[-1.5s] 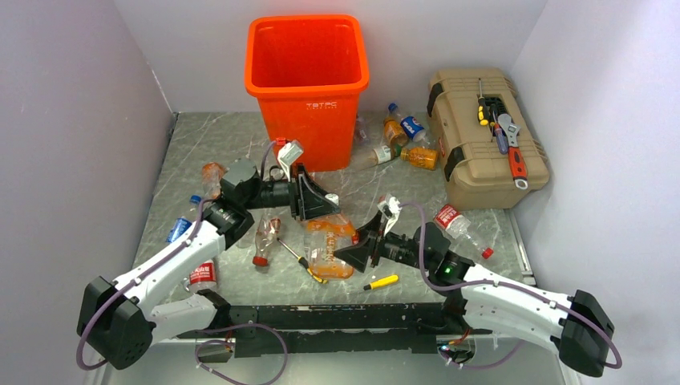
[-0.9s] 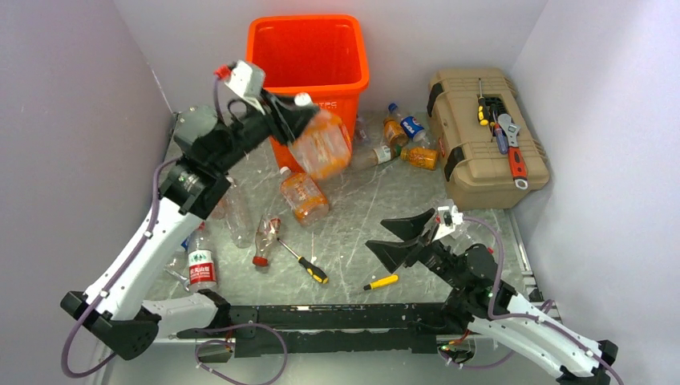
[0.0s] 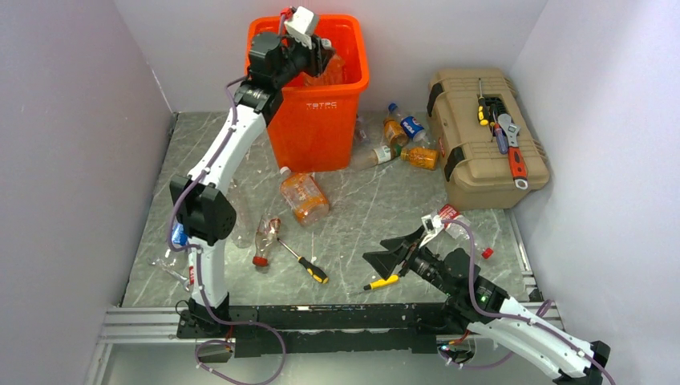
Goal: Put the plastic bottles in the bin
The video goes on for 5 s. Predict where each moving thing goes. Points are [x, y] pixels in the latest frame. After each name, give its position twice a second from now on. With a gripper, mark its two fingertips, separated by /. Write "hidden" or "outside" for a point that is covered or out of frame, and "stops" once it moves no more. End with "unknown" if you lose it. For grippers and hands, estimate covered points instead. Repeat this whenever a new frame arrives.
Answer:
large orange-label bottle: [304, 198] [304, 198] [304, 198] [304, 198] [304, 198] [307, 201] [324, 218] [339, 229] stops
robot's left gripper: [326, 44]/[334, 49] [311, 51]/[338, 65] [210, 18]/[258, 37] [238, 169]/[270, 172] [256, 191]/[284, 190] [265, 198]/[291, 196] [270, 201]/[295, 199] [300, 219]/[323, 221] [309, 233]/[329, 231] [318, 229]/[327, 228] [321, 226]/[328, 226]
robot's right gripper: [364, 253]/[381, 241] [368, 249]/[386, 238] [368, 236]/[392, 228] [344, 226]/[372, 219] [314, 195]/[337, 194] [308, 198]/[324, 197] [338, 220]/[351, 220] [349, 227]/[371, 230] [349, 234]/[371, 236] [351, 235]/[370, 240] [345, 236]/[362, 245]

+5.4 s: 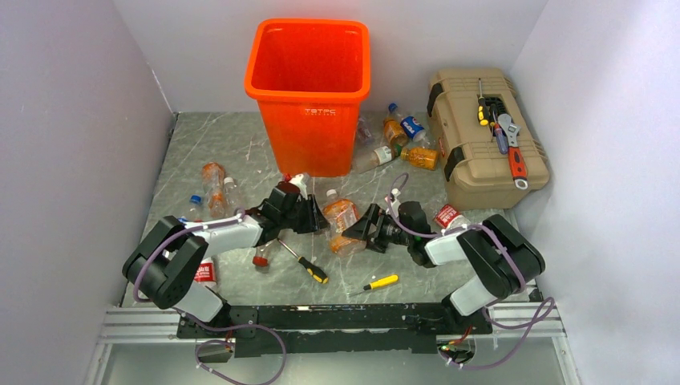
large orange-label bottle: [342, 223] [343, 227] [348, 212] [354, 194] [355, 186] [349, 189] [347, 189] [344, 188] [331, 123] [334, 41] [319, 63]
robot's left gripper: [321, 226]/[328, 225] [311, 230]/[328, 228] [289, 180]/[315, 183] [314, 139]/[336, 156] [333, 145]/[346, 159] [344, 149]/[350, 154] [343, 151]/[351, 159] [343, 149]/[348, 154] [319, 95]/[327, 103] [332, 15]/[344, 25] [321, 33]/[330, 38]
robot's right gripper: [342, 234]/[355, 243] [345, 239]/[356, 246] [355, 232]/[367, 221] [349, 221]/[369, 203] [349, 208]/[372, 192] [343, 213]/[366, 196] [343, 213]/[366, 196] [339, 213]/[364, 197] [345, 222]/[371, 206] [367, 237]/[392, 226] [370, 240]/[396, 231]

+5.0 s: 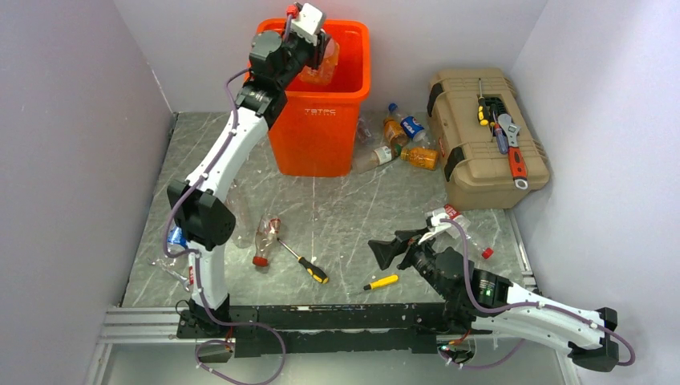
large orange-label bottle: [320, 61] [312, 89] hidden hidden hidden hidden hidden hidden hidden hidden hidden
small red-capped bottle: [266, 239] [266, 239] [266, 239] [266, 239] [266, 239] [266, 239] [265, 239] [274, 233] [294, 226] [318, 221] [331, 218]
robot's left gripper: [322, 29]/[331, 36] [312, 35]/[341, 52] [238, 30]/[282, 43] [202, 145]/[242, 147] [232, 201]/[265, 202] [221, 201]/[255, 201] [222, 201]/[256, 201] [223, 201]/[256, 201] [257, 201]/[285, 209] [314, 216]/[325, 228] [325, 238]/[332, 251]
robot's right gripper: [370, 240]/[396, 231] [373, 238]/[401, 231] [384, 221]/[416, 221] [357, 224]/[387, 221] [307, 237]/[330, 231] [263, 219]/[287, 217] [264, 222]/[282, 221] [272, 224]/[284, 223] [317, 207]/[329, 204] [339, 204]/[351, 200] [339, 205]/[351, 201]

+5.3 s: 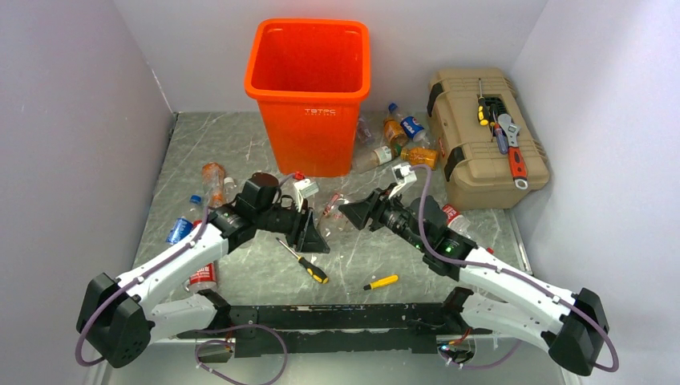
small red-capped bottle: [331, 218] [331, 193] [328, 214] [334, 242] [334, 241] [334, 235] [354, 221] [387, 201] [383, 201] [378, 201] [373, 191]
robot's left gripper: [325, 242]/[329, 250] [318, 216]/[324, 225] [314, 204]/[313, 218] [326, 209]/[317, 214] [327, 208]/[318, 212] [327, 207]/[319, 212] [333, 192]/[320, 212] [325, 165]/[346, 201] [359, 175]/[379, 188] [373, 179]/[385, 187] [376, 179]/[384, 184]
robot's right gripper: [341, 206]/[353, 202] [347, 211]/[369, 198] [365, 224]/[384, 204] [345, 245]/[364, 231] [333, 251]/[348, 237] [329, 252]/[341, 240] [341, 238]/[352, 227] [373, 225]/[388, 216] [366, 219]/[379, 209] [363, 222]/[375, 210] [361, 224]/[375, 210]

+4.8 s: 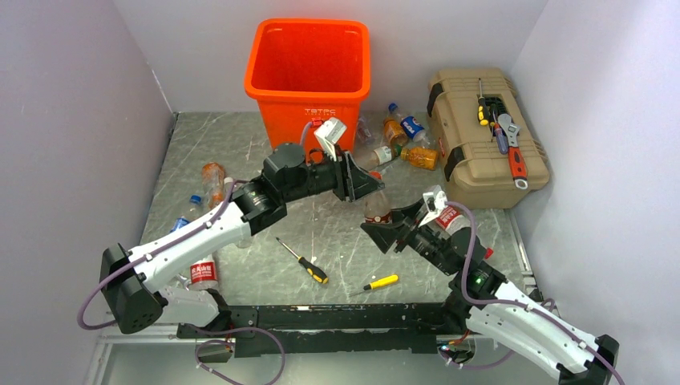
small red-capped bottle: [376, 201] [365, 168] hidden hidden hidden hidden hidden hidden hidden hidden hidden
clear bottle with white and blue cap: [237, 214] [237, 214] [237, 214] [237, 214] [237, 214] [237, 214] [237, 214] [237, 211] [238, 204] [242, 196] [274, 180]
robot's left gripper: [376, 179]/[384, 184] [362, 137]/[372, 145] [276, 8]/[293, 15] [292, 49]/[312, 55] [247, 44]/[284, 51] [209, 175]/[245, 169] [223, 219]/[253, 208] [227, 227]/[253, 219] [237, 226]/[254, 220] [238, 216]/[252, 211] [287, 208]/[295, 214]
robot's right gripper: [362, 223]/[373, 212] [365, 221]/[383, 203] [368, 236]/[387, 220] [376, 235]/[399, 223] [378, 232]/[403, 222] [360, 235]/[385, 226] [350, 237]/[373, 229] [353, 235]/[376, 225] [357, 235]/[379, 226] [357, 235]/[380, 226] [345, 240]/[360, 223]

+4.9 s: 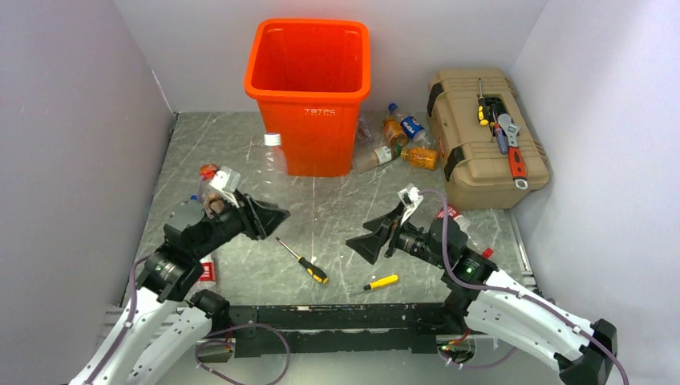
clear bottle with white and blue cap: [271, 179] [305, 191] [326, 195] [332, 193] [357, 203] [362, 212] [359, 212] [358, 212] [357, 211] [335, 192] [315, 136]
robot's left gripper: [279, 206]/[288, 210] [312, 215]/[313, 226] [325, 225]/[325, 236] [329, 224]/[329, 236] [296, 189]/[312, 216] [342, 167]/[353, 185] [357, 181]/[363, 202] [362, 191]/[366, 202] [363, 192]/[366, 199] [340, 164]/[346, 172] [311, 93]/[322, 103]
robot's right gripper: [347, 240]/[363, 224] [339, 217]/[350, 198] [317, 208]/[326, 186] [309, 207]/[314, 196] [340, 215]/[348, 202] [342, 231]/[350, 218] [338, 230]/[347, 217] [337, 229]/[346, 216] [333, 237]/[352, 212] [346, 236]/[365, 211] [375, 231]/[394, 206]

